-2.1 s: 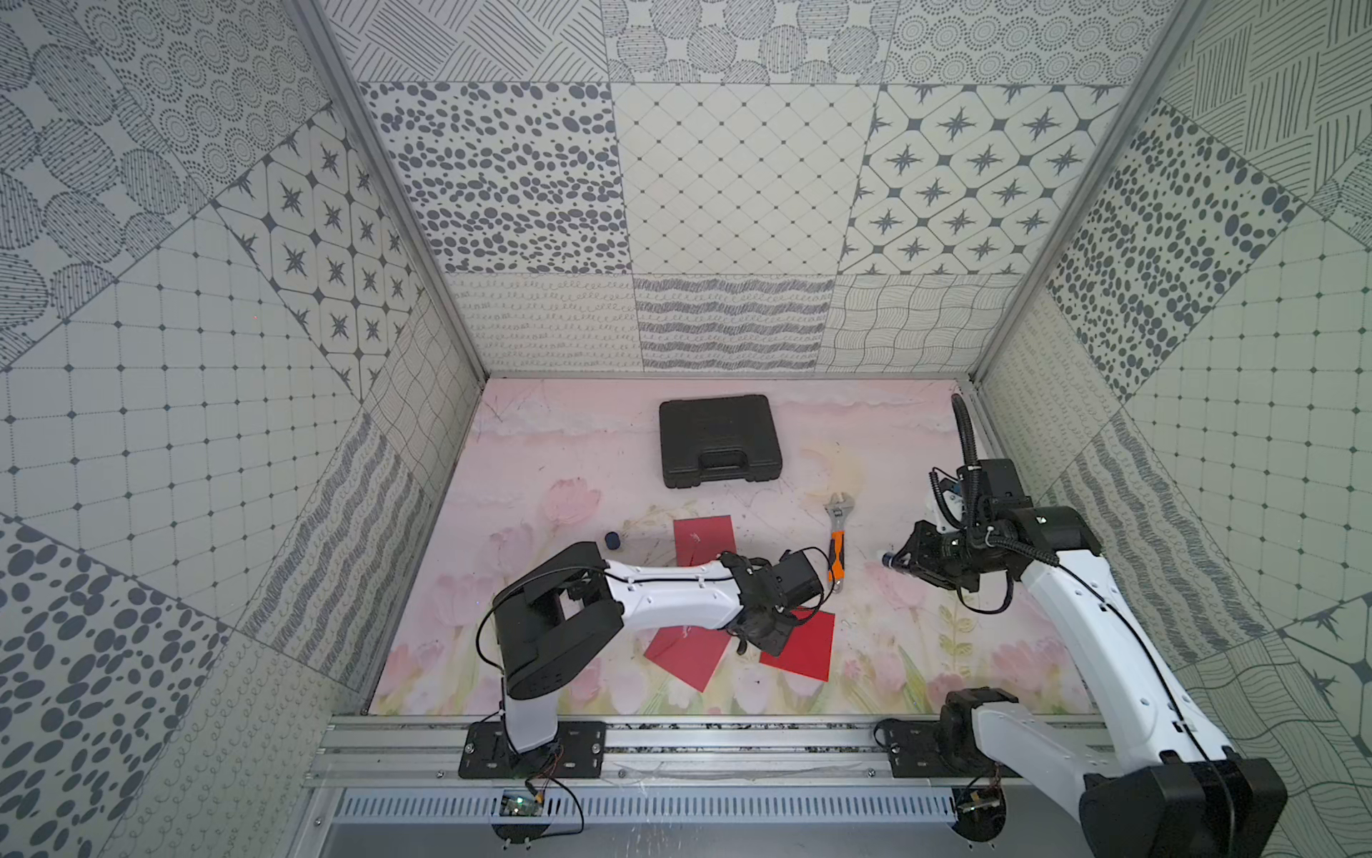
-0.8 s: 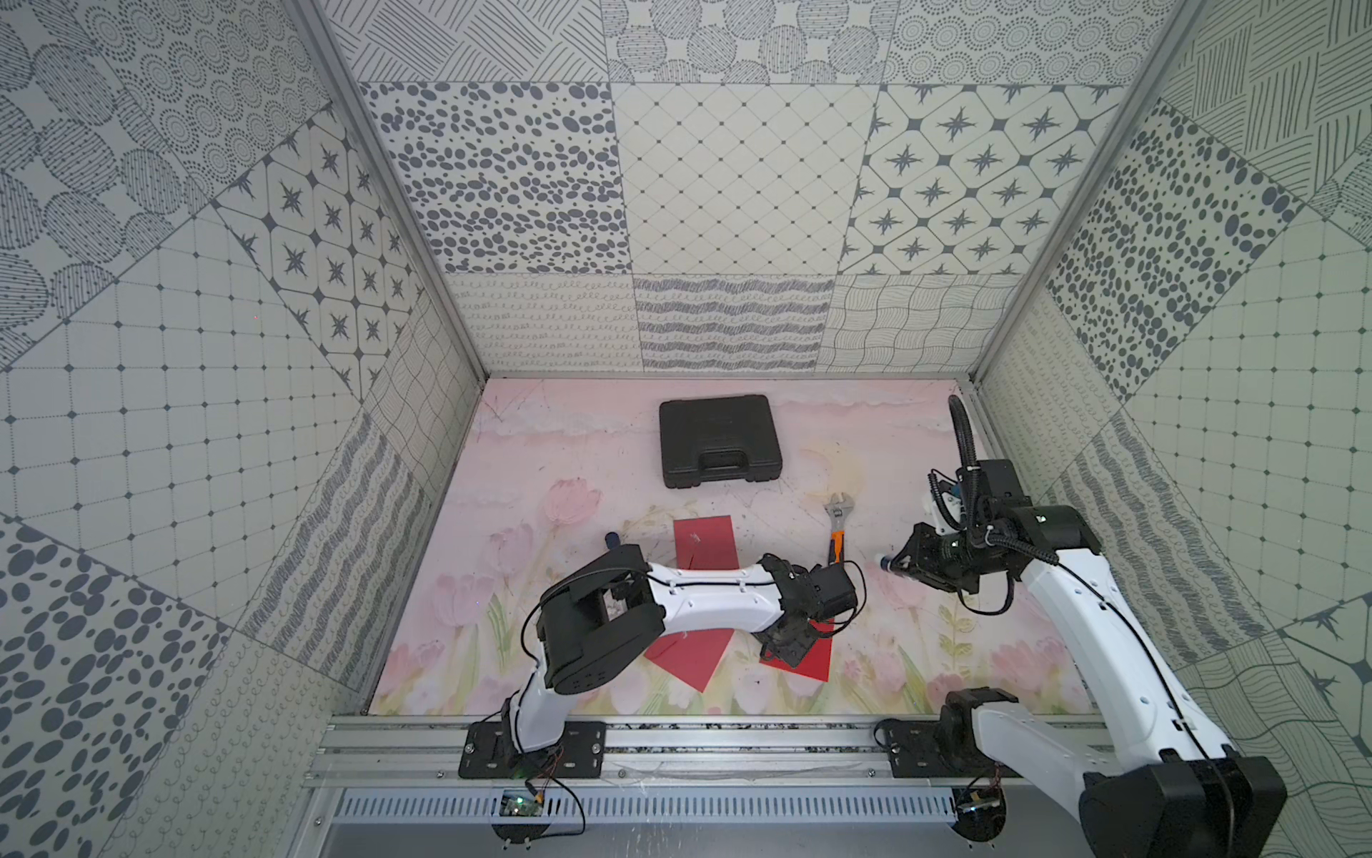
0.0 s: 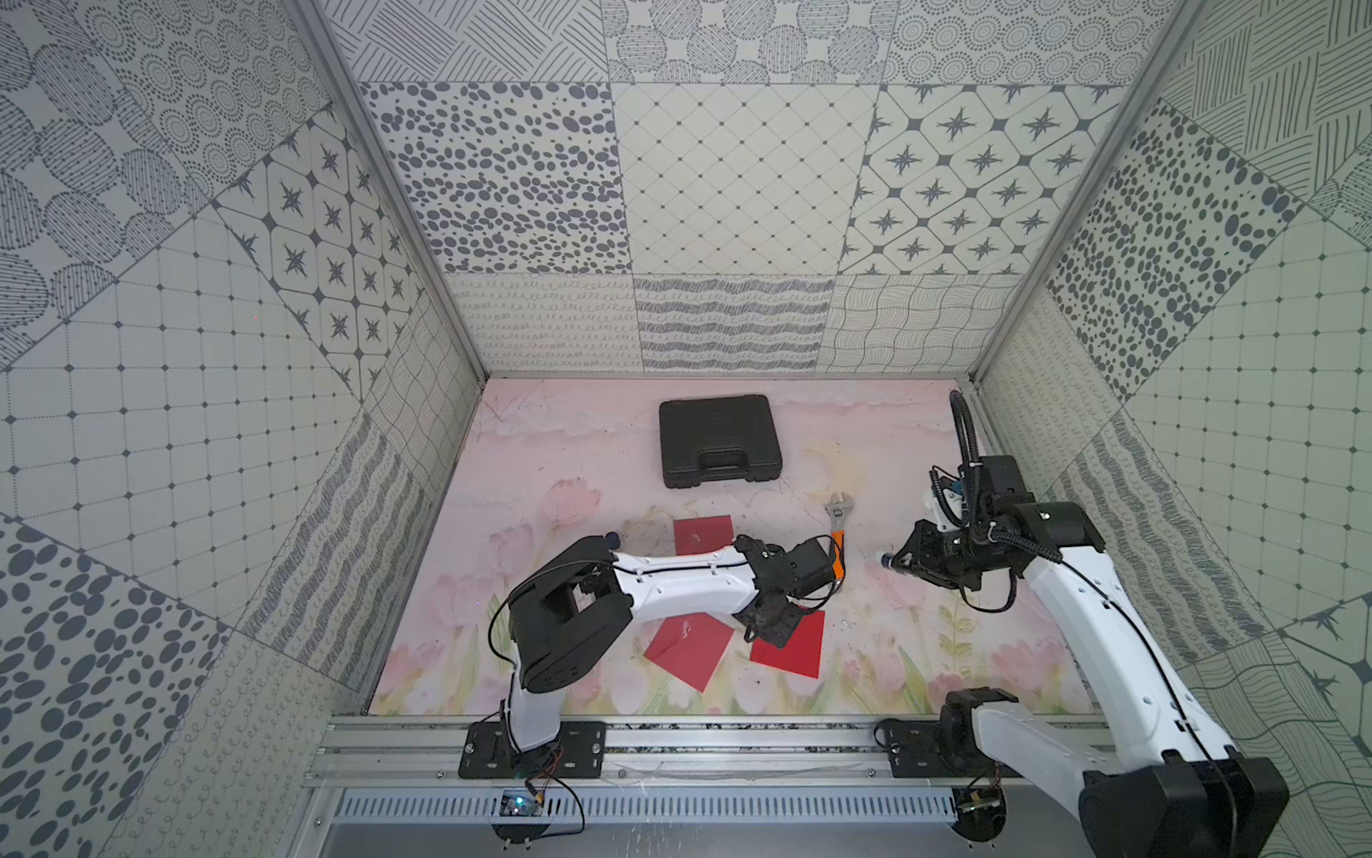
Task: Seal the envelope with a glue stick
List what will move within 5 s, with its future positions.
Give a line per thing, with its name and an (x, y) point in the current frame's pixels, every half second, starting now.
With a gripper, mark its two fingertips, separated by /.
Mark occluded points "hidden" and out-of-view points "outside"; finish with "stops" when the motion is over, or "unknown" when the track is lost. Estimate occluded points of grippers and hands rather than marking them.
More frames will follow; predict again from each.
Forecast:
glue stick: (894, 560) (894, 558) (894, 560) (894, 560) (867, 538) (838, 493) (816, 443) (799, 444) (787, 455) stops
robot's left gripper: (766, 622)/(773, 627) (776, 616)/(780, 619) (772, 617)/(775, 619) (772, 613)/(775, 616) (770, 620)/(773, 622) (781, 564)/(794, 569) (792, 495)/(808, 503) (789, 452)/(797, 479) (774, 435)/(780, 468) (786, 436)/(791, 451) (787, 429)/(791, 445)
robot's right gripper: (894, 563)/(907, 569) (895, 561)/(908, 566) (895, 562)/(908, 568) (895, 563)/(907, 569) (894, 562)/(907, 568) (830, 498)/(840, 497) (804, 441)/(811, 428) (805, 457)/(811, 438) (785, 474)/(791, 454) (779, 474)/(785, 455) (794, 487)/(804, 449)

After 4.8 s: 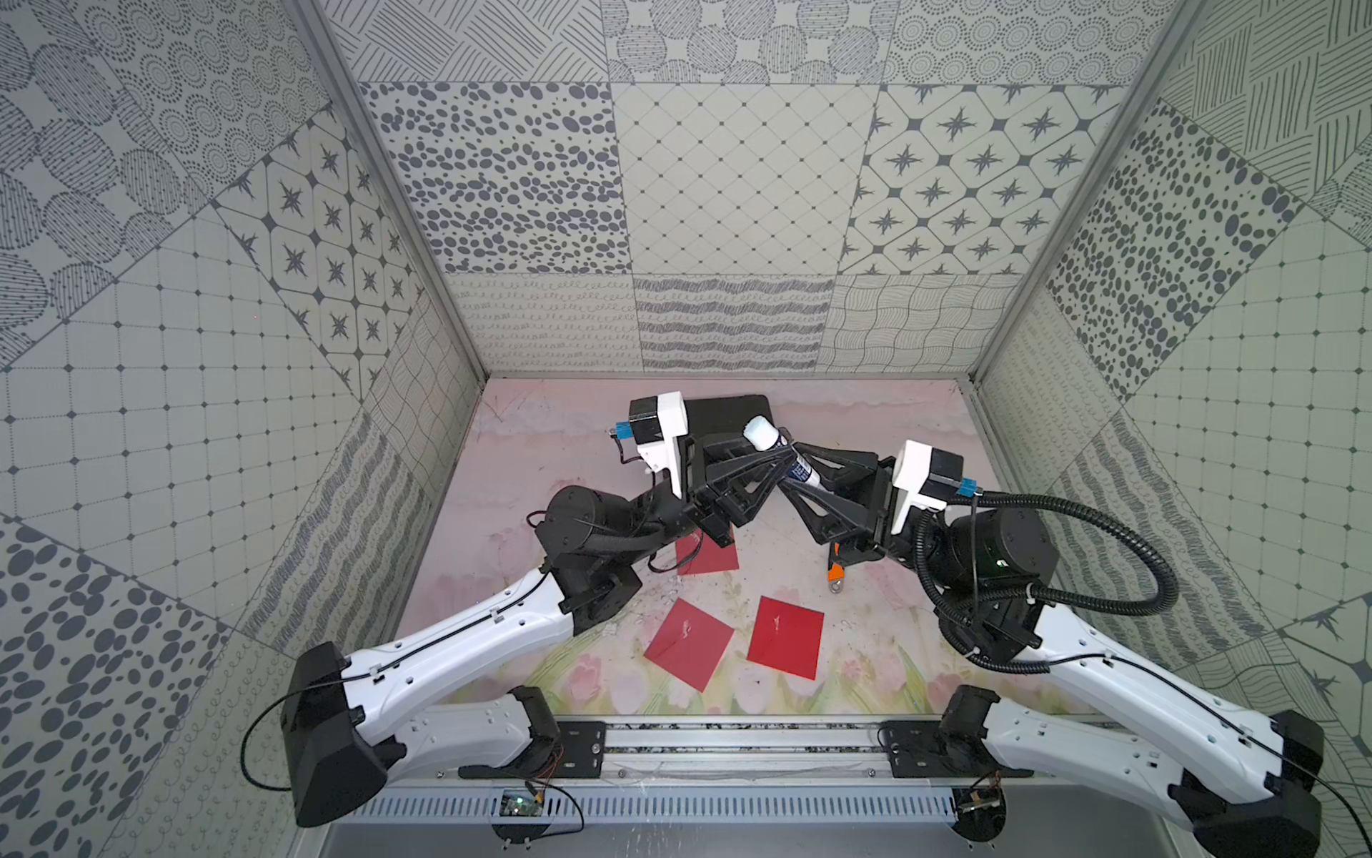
glue stick: (782, 453) (784, 450) (784, 445) (782, 442) (765, 423) (774, 420) (785, 431) (789, 431) (789, 430) (783, 428) (778, 427)
robot's left gripper: (788, 434)/(792, 450) (789, 428)/(794, 443) (787, 424)/(791, 440) (787, 420)/(790, 435) (769, 401)/(770, 410) (777, 398)/(777, 408) (794, 411)/(794, 424) (800, 411)/(799, 425) (798, 411)/(796, 425) (782, 405)/(780, 419) (781, 404)/(779, 417)
robot's right gripper: (782, 481)/(792, 449) (800, 486)/(809, 451) (796, 484)/(804, 456) (797, 478)/(803, 459) (784, 457)/(799, 443) (823, 496)/(851, 451) (818, 479)/(813, 450) (811, 471)/(807, 455) (817, 467)/(815, 456) (787, 467)/(802, 449) (832, 491)/(856, 445)

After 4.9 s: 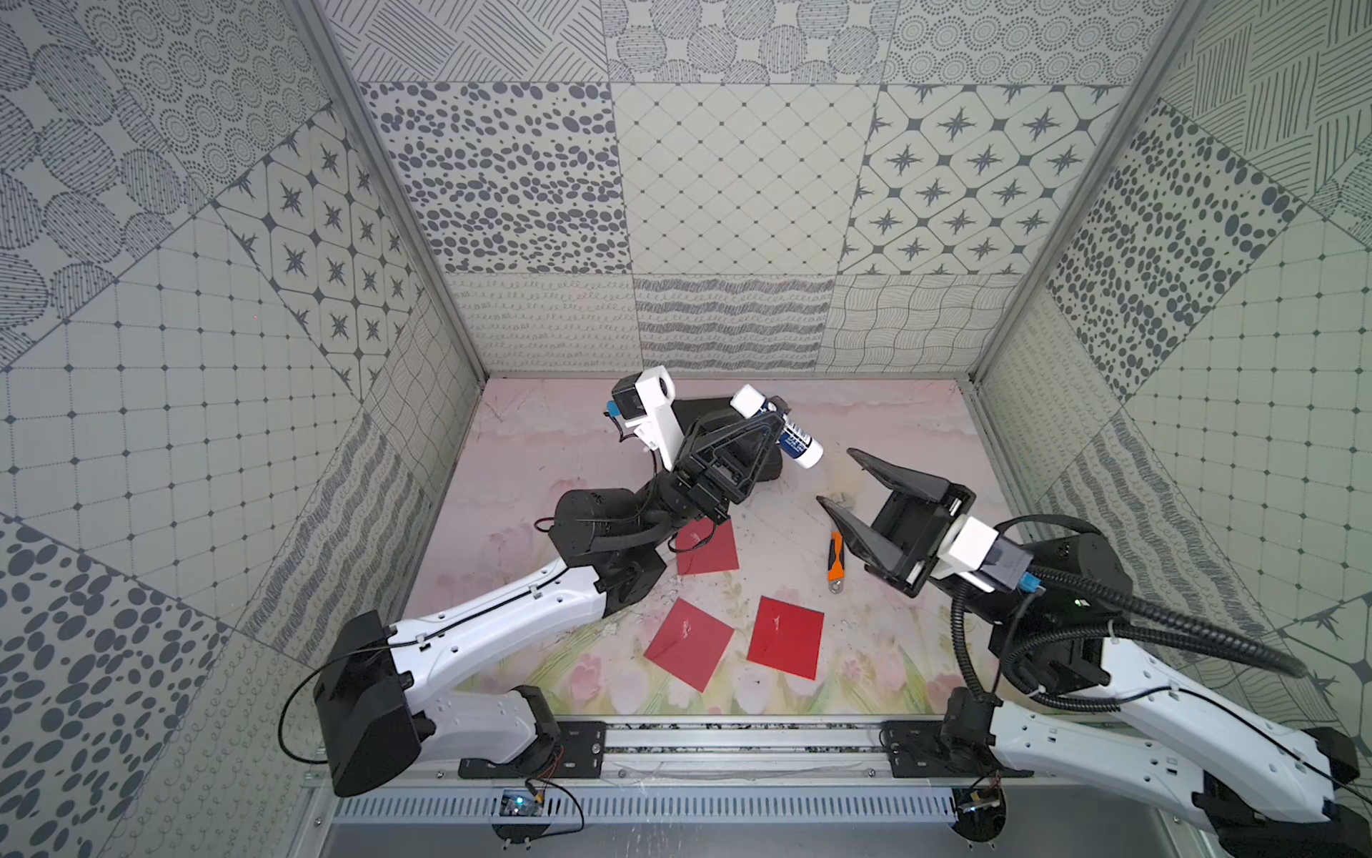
robot's right gripper: (819, 495)/(846, 452) (811, 465)/(799, 452) (808, 458)/(797, 453) (802, 464)/(801, 453) (779, 480)/(802, 448) (854, 466)/(843, 442) (809, 452)/(795, 452) (809, 457)/(806, 450) (785, 487)/(810, 449) (801, 462)/(811, 433) (792, 450)/(789, 441)

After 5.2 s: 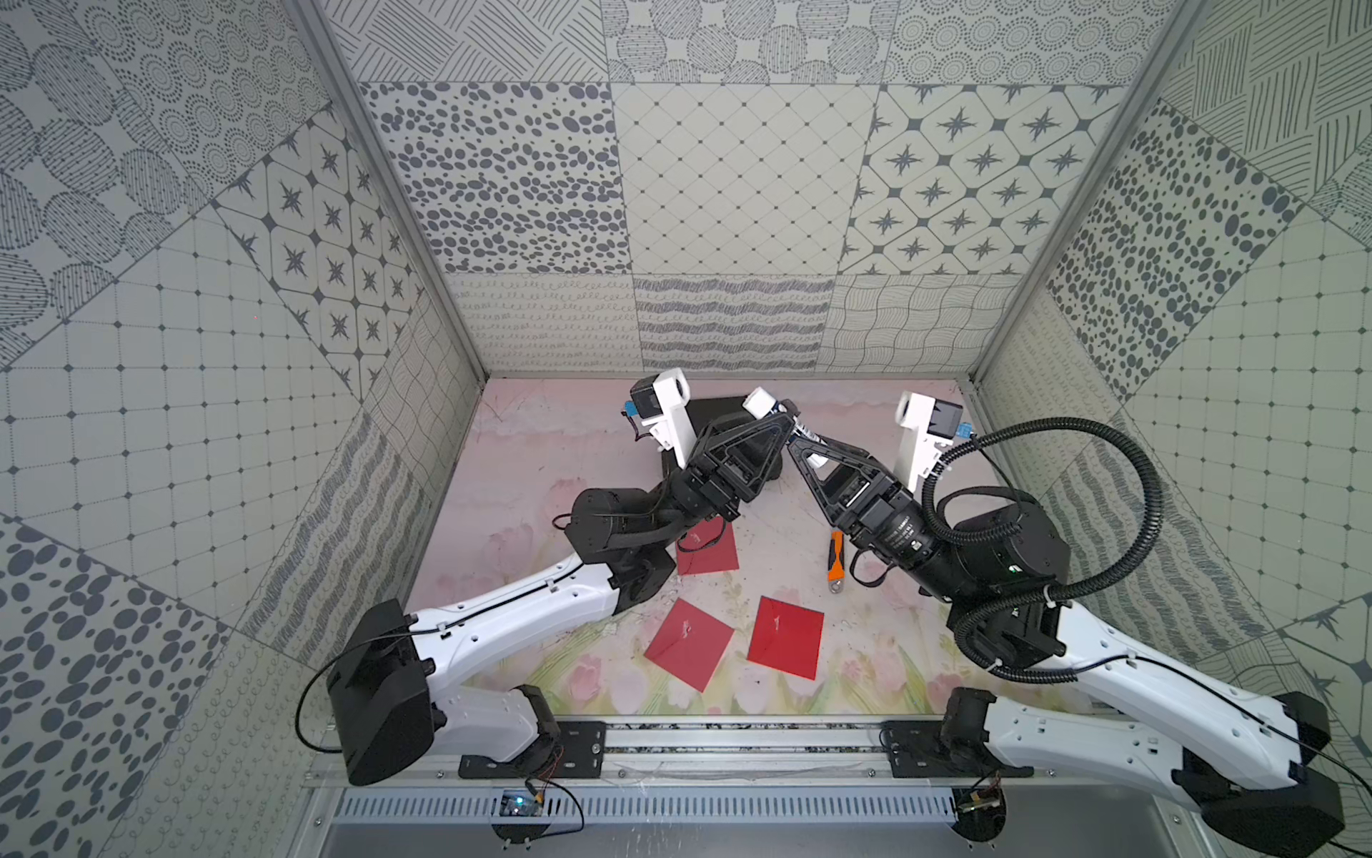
robot's left gripper: (792, 407)/(791, 418) (792, 407)/(790, 418) (752, 425)/(751, 441) (715, 455)/(737, 457) (615, 528)/(639, 527) (597, 557)/(620, 556) (604, 545)/(622, 544) (607, 538)/(621, 537) (608, 538)/(622, 537) (615, 511)/(628, 510) (663, 451)/(671, 449)
robot's right gripper: (792, 443)/(788, 435) (792, 439)/(789, 435) (797, 443)/(800, 438) (799, 453)/(808, 447) (798, 460)/(809, 454) (797, 464)/(808, 457) (797, 464)/(808, 458) (797, 464)/(808, 458) (796, 465)/(807, 458) (798, 464)/(809, 456) (794, 476)/(805, 459)

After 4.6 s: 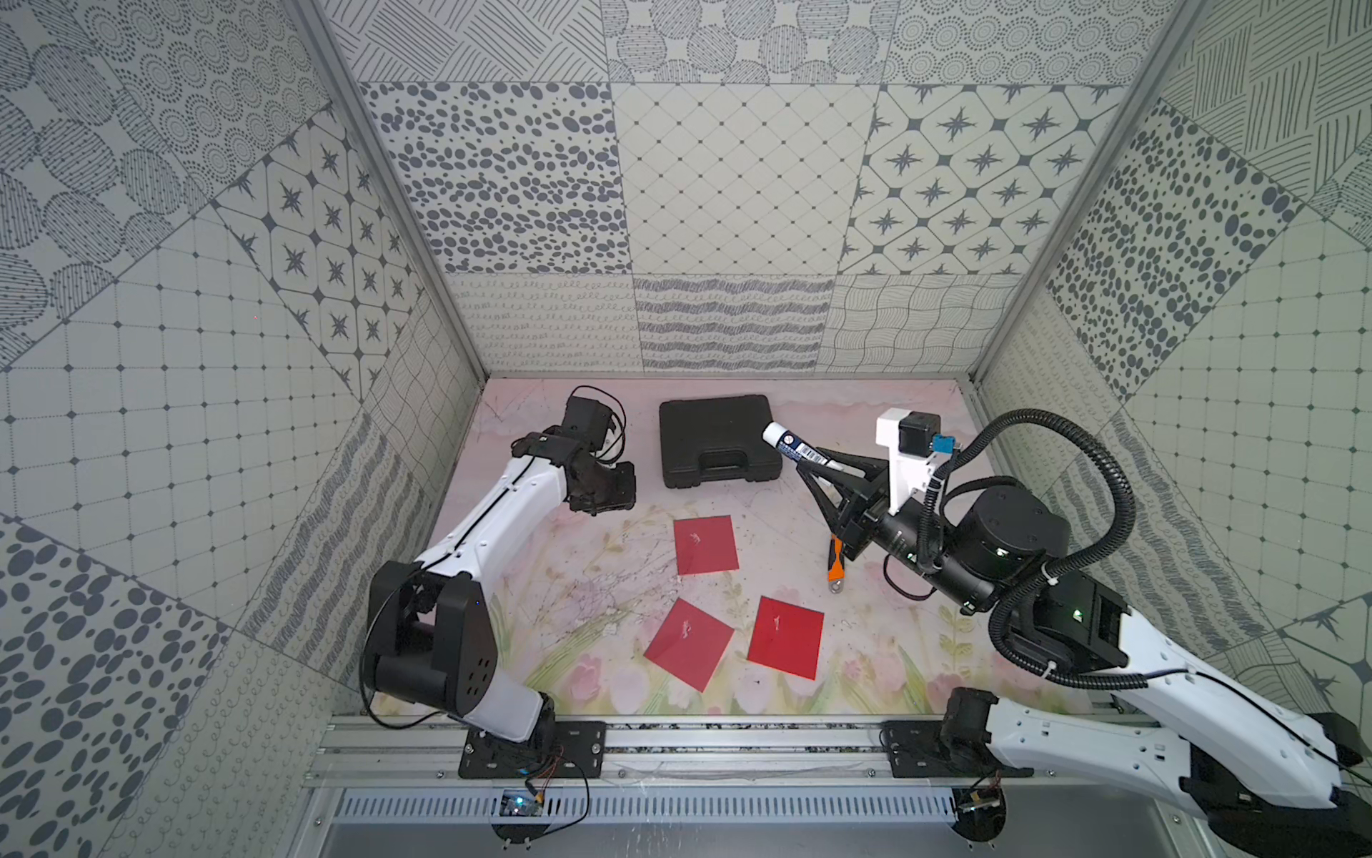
glue stick: (802, 450) (798, 443) (794, 435) (790, 431) (782, 444) (775, 456) (771, 469) (777, 485) (778, 497) stops
blue glue cap: hidden hidden hidden (696, 438) (701, 440) (706, 442) (707, 453) (704, 485) stops
robot's left gripper: (621, 501)/(634, 499) (672, 432)/(678, 430) (703, 377)/(697, 383) (704, 429)/(691, 443) (707, 432)/(695, 446) (710, 430)/(698, 444) (715, 441)/(705, 454) (710, 474)/(703, 489) (719, 479)/(714, 492) stops
robot's right gripper: (798, 464)/(810, 455) (792, 482)/(801, 463) (798, 469)/(806, 445) (785, 449)/(792, 425) (779, 464)/(784, 439) (774, 470)/(778, 445) (778, 486)/(783, 463) (777, 508)/(782, 487) stops

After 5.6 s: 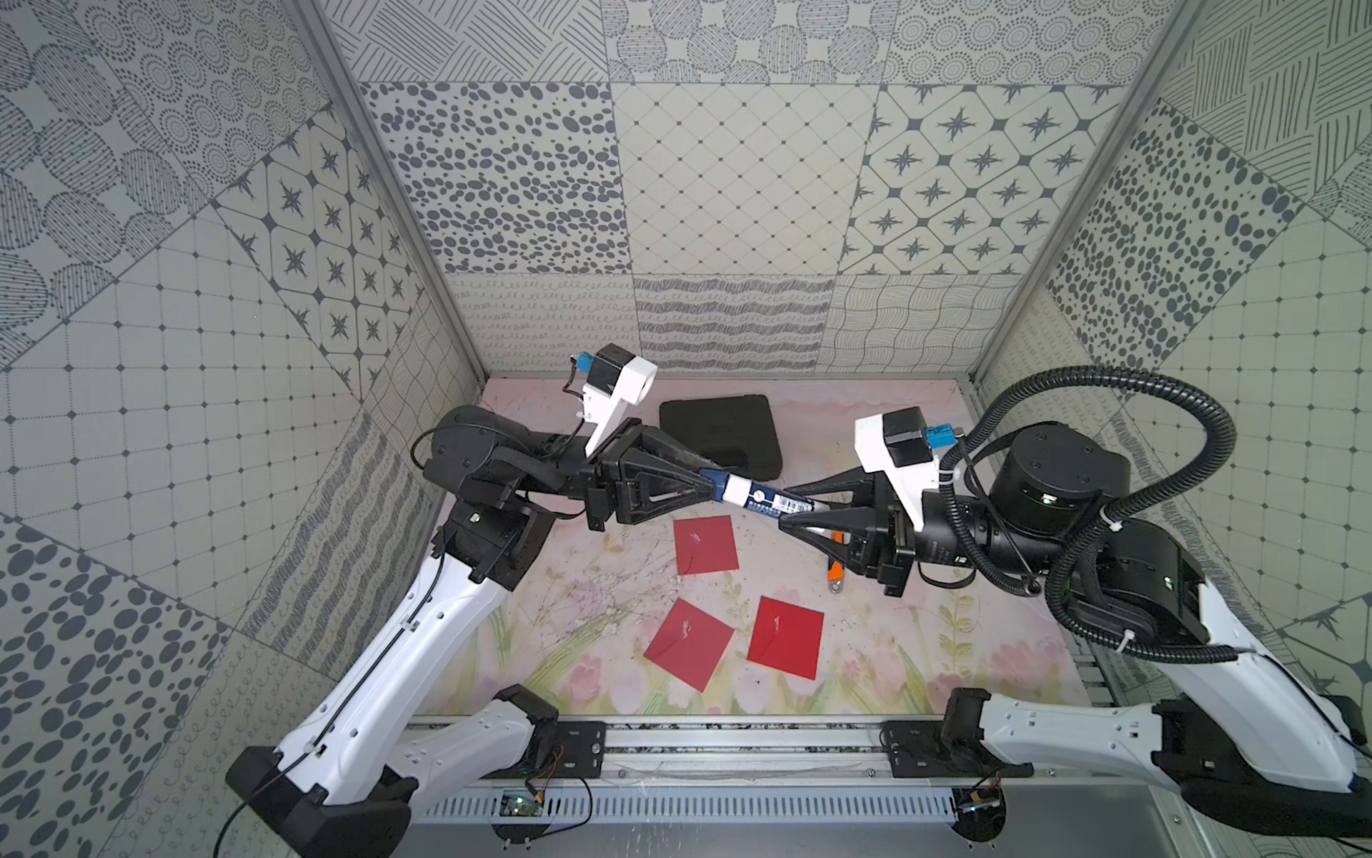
glue stick: (776, 502) (774, 511) (773, 506) (772, 502) (774, 497) (784, 501) (782, 506) (775, 508) (771, 514) (768, 521) (765, 528)
blue glue cap: (712, 483) (712, 493) (714, 492) (717, 492) (718, 502) (721, 498) (719, 485) (716, 484) (714, 492) (712, 501) (710, 511)

